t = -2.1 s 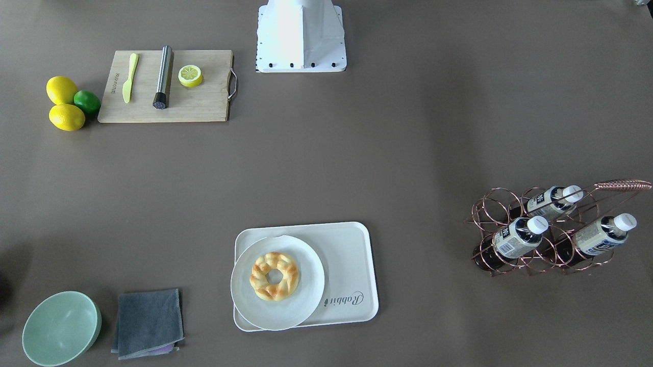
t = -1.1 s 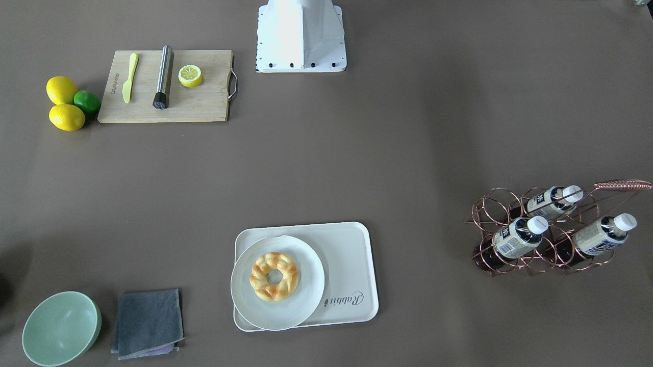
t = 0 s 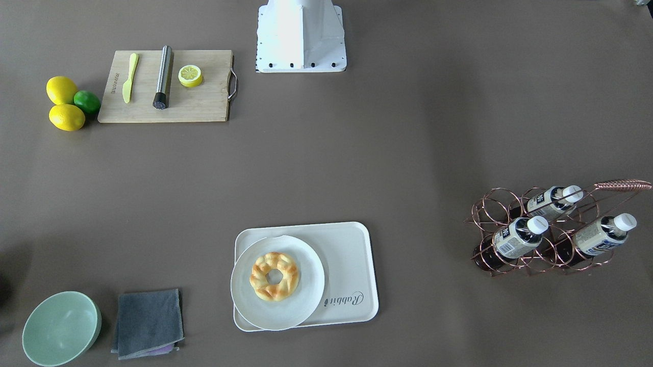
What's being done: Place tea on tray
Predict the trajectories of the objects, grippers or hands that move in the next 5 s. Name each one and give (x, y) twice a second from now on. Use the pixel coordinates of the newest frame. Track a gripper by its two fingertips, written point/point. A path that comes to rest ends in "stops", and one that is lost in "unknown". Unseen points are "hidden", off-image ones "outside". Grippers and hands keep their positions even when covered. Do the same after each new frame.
robot's left gripper: outside outside outside outside outside outside outside/(628, 121) (623, 145)/(586, 141) (587, 167)/(548, 162) (586, 175)/(545, 169) (591, 191)/(550, 185)

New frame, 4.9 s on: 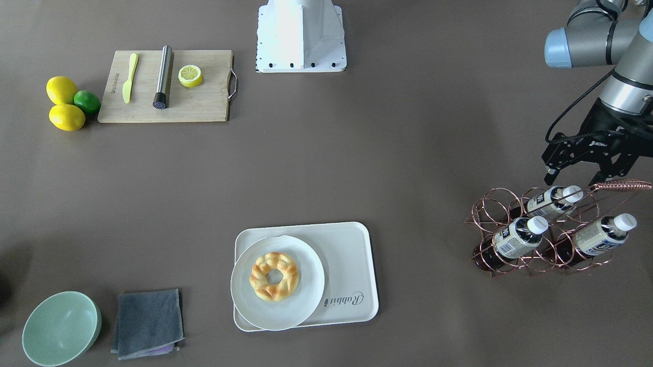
dark tea bottle with white cap: (542, 205) (545, 203) (549, 201) (555, 198) (585, 177) (577, 141) (502, 119) (420, 112) (368, 120) (316, 127) (312, 126)
robot's left gripper: (590, 188)/(548, 182) (593, 197)/(553, 191) (582, 199)/(566, 197) (595, 189)/(578, 188) (638, 160)/(619, 158) (644, 117)/(624, 117) (559, 92)/(542, 91) (433, 86)/(417, 88) (363, 106)/(347, 108) (333, 109)/(318, 111) (327, 107)/(312, 108)

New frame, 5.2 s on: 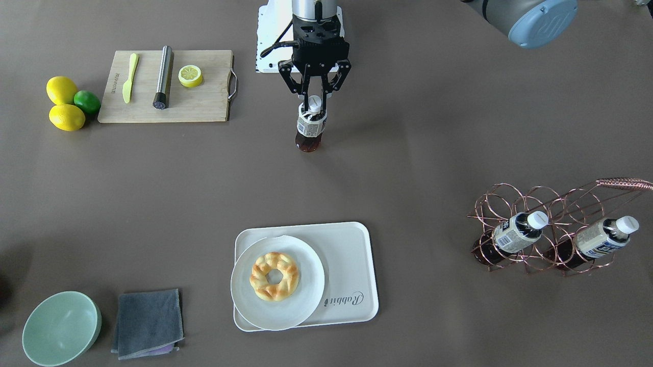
robot's left gripper: (325, 108)/(311, 108) (326, 110)/(311, 111) (327, 108)/(308, 109) (347, 102)/(311, 102) (431, 115)/(392, 113) (521, 127)/(479, 123) (561, 127)/(518, 123) (573, 128)/(530, 123) (575, 125)/(534, 119) stops
robot's right gripper: outside outside outside outside (85, 115)/(38, 129) (211, 99)/(168, 109) (284, 83)/(242, 89) (312, 82)/(272, 86) (322, 92)/(284, 94) (321, 94)/(288, 96) (321, 97)/(289, 99)

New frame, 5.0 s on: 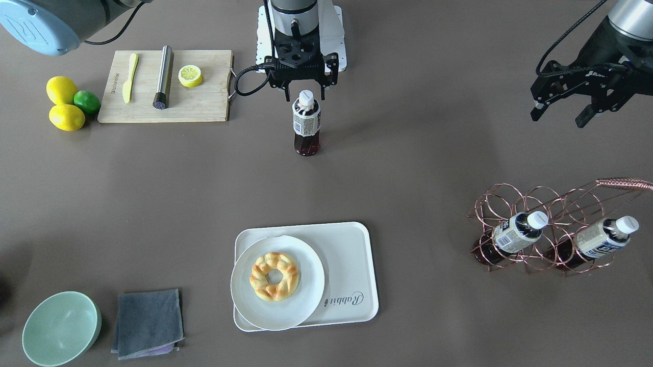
dark tea bottle with white cap: (306, 125) (306, 125) (315, 138) (326, 173) (339, 222) (349, 260) stops
robot's left gripper: (577, 124)/(535, 118) (577, 125)/(535, 119) (578, 124)/(536, 117) (608, 111)/(567, 106) (632, 97)/(594, 93) (633, 94)/(596, 90) (635, 91)/(599, 86) (646, 71)/(612, 67) (652, 73)/(617, 69) outside/(624, 71) outside/(632, 73)
robot's right gripper: (321, 98)/(289, 99) (316, 102)/(296, 103) (317, 106)/(302, 107) (346, 164)/(329, 165) (365, 228)/(347, 229) (363, 239)/(345, 239) (381, 227)/(332, 231) (261, 194)/(212, 203) (58, 157)/(7, 169) outside outside

